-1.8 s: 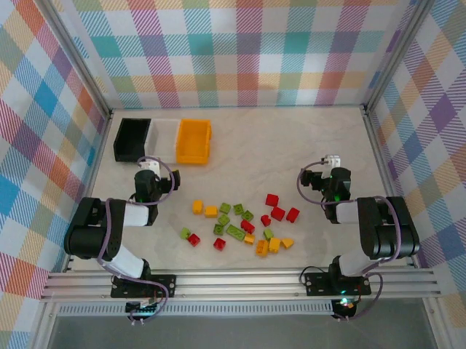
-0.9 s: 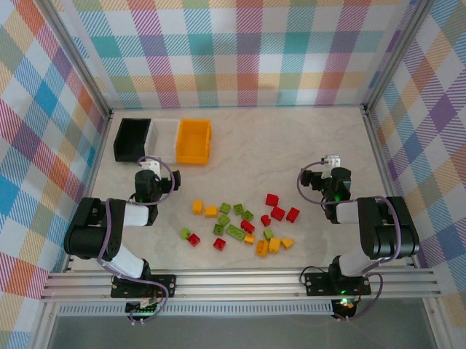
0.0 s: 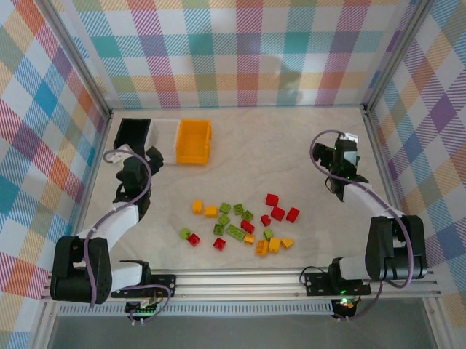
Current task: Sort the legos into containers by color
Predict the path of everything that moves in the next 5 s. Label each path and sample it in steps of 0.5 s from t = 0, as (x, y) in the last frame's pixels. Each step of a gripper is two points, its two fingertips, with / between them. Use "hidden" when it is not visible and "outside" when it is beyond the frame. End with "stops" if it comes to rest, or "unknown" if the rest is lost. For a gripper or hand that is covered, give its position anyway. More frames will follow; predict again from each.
black bin: (132, 140) (132, 140) (132, 140) (132, 140) (158, 148) (182, 157) (195, 162) stops
white bin: (162, 141) (162, 141) (162, 141) (162, 141) (190, 150) (215, 157) (227, 161) stops
orange bin: (194, 141) (194, 141) (194, 141) (194, 141) (222, 150) (248, 157) (261, 159) stops
robot's left gripper: (129, 166)/(149, 150) (131, 158)/(148, 140) (166, 141)/(183, 137) (172, 143)/(183, 143) (191, 144)/(197, 144) (231, 162)/(236, 162) (241, 162)/(246, 162) (240, 163)/(249, 164) (230, 155)/(253, 155) (202, 182)/(228, 180) (195, 186)/(220, 179)
robot's right gripper: (320, 147)/(345, 156) (318, 155)/(335, 168) (295, 156)/(315, 164) (294, 161)/(315, 169) (296, 161)/(317, 169) (298, 161)/(319, 169) (299, 160)/(320, 168) (299, 159)/(321, 167) (295, 162)/(315, 170) (282, 193)/(301, 197) (288, 211)/(305, 216)

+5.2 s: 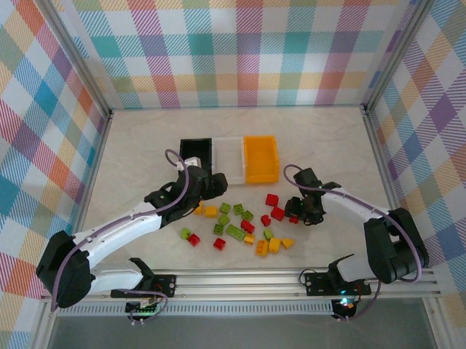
red lego brick: (294, 217) (295, 210) hidden (258, 163) stops
yellow lego brick: (197, 207) (197, 207) (197, 207) (197, 207) (197, 207) (199, 208) (198, 202) (195, 176) (193, 162) (192, 165) (191, 167)
robot's left gripper: (196, 185)/(220, 179) (192, 186)/(215, 178) (180, 196)/(203, 185) (173, 201)/(196, 189) (179, 207)/(199, 200) (190, 205)/(205, 201) (193, 205)/(200, 203) (186, 166)/(193, 163) (184, 159)/(195, 154) (178, 156)/(202, 145) (170, 191)/(193, 179)
robot's right gripper: (289, 214)/(304, 218) (287, 199)/(294, 200) (259, 160)/(266, 160) (252, 155)/(268, 155) (262, 169)/(279, 169) (265, 175)/(283, 175) (266, 174)/(284, 173) (266, 174)/(284, 174) (266, 175)/(286, 175) (247, 190)/(265, 187) (230, 210)/(245, 202)

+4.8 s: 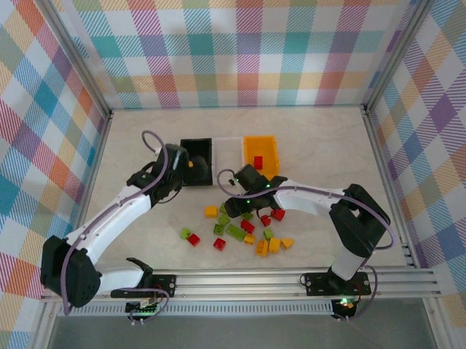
green lego brick: hidden hidden (238, 210) hidden hidden (231, 160) stops
red lego brick: hidden hidden hidden (272, 200) (272, 200) (272, 200) hidden hidden hidden hidden (256, 157)
robot's left gripper: (176, 176)/(199, 165) (168, 192)/(191, 180) (168, 192)/(191, 180) (167, 194)/(190, 182) (166, 194)/(190, 182) (173, 196)/(195, 184) (175, 199)/(198, 188) (176, 200)/(198, 188) (177, 200)/(199, 189) (178, 199)/(200, 189) (197, 198)/(218, 194)
robot's right gripper: (230, 209)/(246, 202) (231, 211)/(243, 204) (234, 203)/(240, 199) (224, 159)/(231, 156) (221, 158)/(237, 152) (246, 179)/(265, 174) (262, 200)/(282, 198) (266, 199)/(277, 198) (256, 169)/(268, 168) (253, 152)/(266, 151) (254, 156)/(272, 155)

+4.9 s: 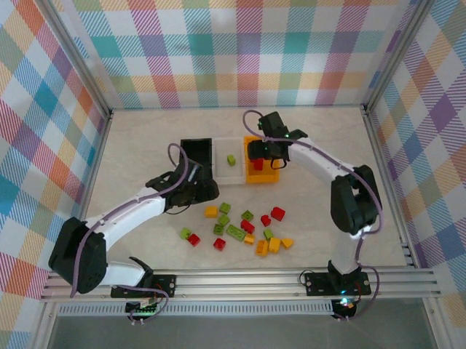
green lego brick: (231, 160) (231, 160) (231, 160) (231, 160) (231, 160) (231, 160) (231, 160) (231, 160) (230, 163) (230, 167) (229, 172)
yellow lego brick: (211, 212) hidden hidden hidden hidden (197, 160) stops
robot's left gripper: (192, 196)/(213, 191) (201, 208)/(218, 208) (203, 211)/(212, 211) (193, 175)/(203, 173) (189, 157)/(198, 154) (187, 160)/(207, 152) (185, 182)/(209, 173) (179, 193)/(203, 183) (172, 201)/(196, 190) (166, 214)/(190, 203) (179, 227)/(198, 222)
robot's right gripper: (252, 153)/(270, 151) (260, 166)/(277, 164) (259, 164)/(277, 163) (260, 166)/(278, 165) (261, 169)/(279, 168) (250, 189)/(267, 186) (236, 213)/(251, 207) (242, 215)/(252, 211) (235, 183)/(242, 180) (224, 156)/(235, 153) (224, 159)/(242, 154)

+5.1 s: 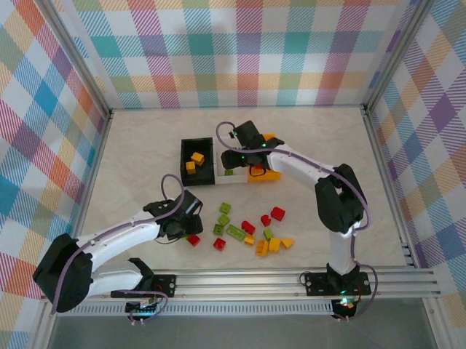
green lego brick: (185, 233) hidden hidden hidden (234, 161) stops
red lego brick: (194, 239) (192, 249) (191, 258) (190, 262) stops
red lego brick: (277, 214) (277, 214) (277, 214) (277, 214) (277, 214) (277, 214) (277, 214) hidden (266, 161) (267, 164) hidden
robot's left gripper: (180, 231)/(196, 227) (181, 235)/(187, 234) (199, 204)/(205, 203) (232, 151)/(237, 150) (227, 153)/(242, 151) (223, 163)/(250, 160) (195, 197)/(221, 193) (186, 202)/(212, 196) (185, 206)/(210, 201) (183, 208)/(209, 204) (183, 227)/(208, 225)
robot's right gripper: (227, 161)/(244, 156) (232, 169)/(249, 164) (243, 171)/(261, 167) (258, 184)/(277, 181) (264, 193)/(284, 191) (268, 204)/(287, 202) (272, 212)/(287, 210) (273, 206)/(284, 205) (261, 160)/(272, 160) (255, 157)/(273, 156) (259, 170)/(278, 169)

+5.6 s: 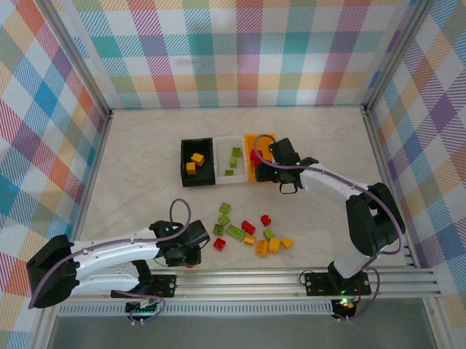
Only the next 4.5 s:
black bin: (197, 162) (197, 162) (197, 162) (197, 162) (198, 162) (201, 168) stops
white bin: (230, 160) (230, 160) (230, 160) (230, 160) (231, 160) (234, 166) stops
orange bin: (263, 157) (263, 157) (263, 157) (263, 157) (263, 157) (267, 164) (268, 168) stops
red lego brick: (258, 161) (258, 161) (258, 161) (258, 161) (259, 161) (262, 167) (263, 171) stops
green lego brick: (229, 173) hidden hidden hidden hidden (234, 182) stops
red lego brick: (256, 155) (256, 155) (256, 155) (256, 155) (257, 155) (260, 161) (261, 165) stops
green lego brick: (237, 152) (237, 152) (237, 152) (237, 152) (237, 152) (240, 158) (241, 161) hidden hidden hidden
green lego brick: (233, 162) hidden hidden hidden (234, 162) (237, 168) (238, 172) stops
red lego brick: (190, 262) hidden hidden hidden hidden hidden hidden hidden hidden (273, 167)
red lego brick: hidden hidden (267, 167) (267, 167) (268, 167) (271, 173) (273, 178) stops
robot's left gripper: (181, 260)/(195, 258) (188, 258)/(194, 257) (221, 207)/(226, 206) (248, 162)/(253, 161) (225, 179)/(231, 178) (222, 176)/(227, 175) (223, 175)/(229, 174) (248, 165)/(254, 164) (272, 157)/(279, 157) (260, 158)/(282, 156)
robot's right gripper: (260, 173)/(278, 173) (262, 171)/(280, 171) (276, 164)/(295, 167) (282, 161)/(296, 163) (275, 159)/(284, 160) (280, 166)/(284, 167) (279, 174)/(287, 174) (283, 166)/(302, 169) (293, 169)/(313, 173) (291, 170)/(310, 174)

